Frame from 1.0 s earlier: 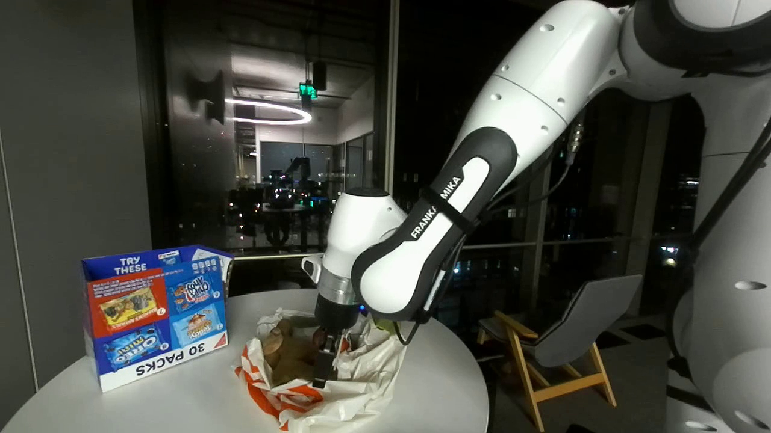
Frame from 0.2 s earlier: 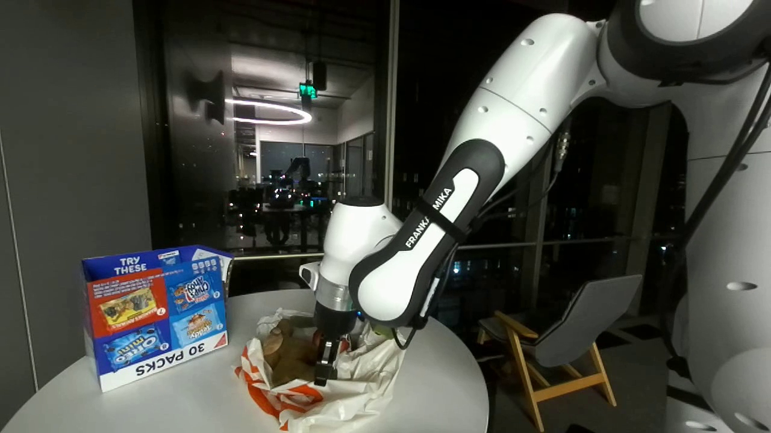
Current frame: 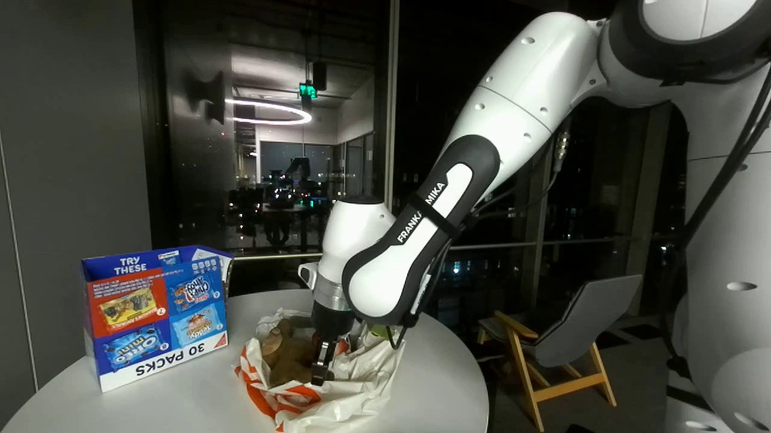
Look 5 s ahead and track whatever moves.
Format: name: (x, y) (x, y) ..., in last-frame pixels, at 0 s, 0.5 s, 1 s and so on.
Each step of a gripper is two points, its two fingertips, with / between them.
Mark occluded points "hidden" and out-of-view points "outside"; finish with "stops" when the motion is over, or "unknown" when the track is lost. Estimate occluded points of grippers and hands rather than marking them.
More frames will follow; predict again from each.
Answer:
brown plush toy: (292, 357) (289, 360) (289, 360) (289, 359) (292, 352) (306, 342) (303, 341) (299, 341) stops
gripper: (318, 376)/(317, 382) (316, 380)/(311, 393) (313, 376)/(307, 387) (311, 379)/(309, 382) (313, 356)/(312, 359) (328, 316)/(328, 319) (325, 339)/(325, 343) (318, 345)/(318, 349) (318, 363)/(318, 373) (317, 346)/(311, 379) (327, 377)/(315, 417)

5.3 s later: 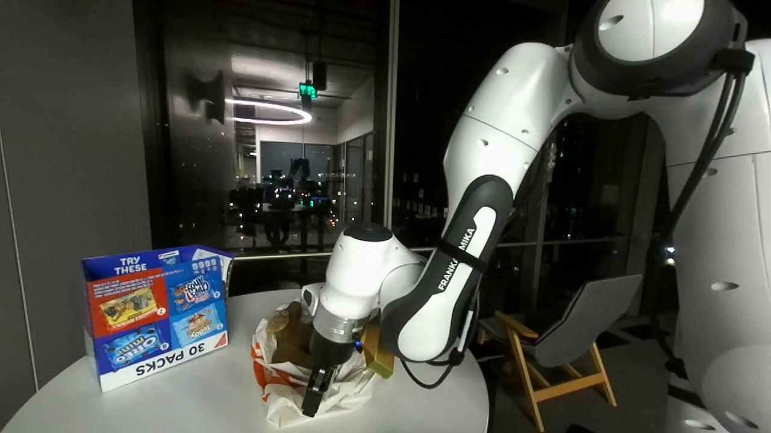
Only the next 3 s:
gripper: (318, 386)/(308, 414) (314, 379)/(312, 386) (322, 379)/(316, 397) (321, 383)/(319, 387) (316, 369)/(314, 374) (322, 363)/(314, 380) (327, 365)/(311, 398)

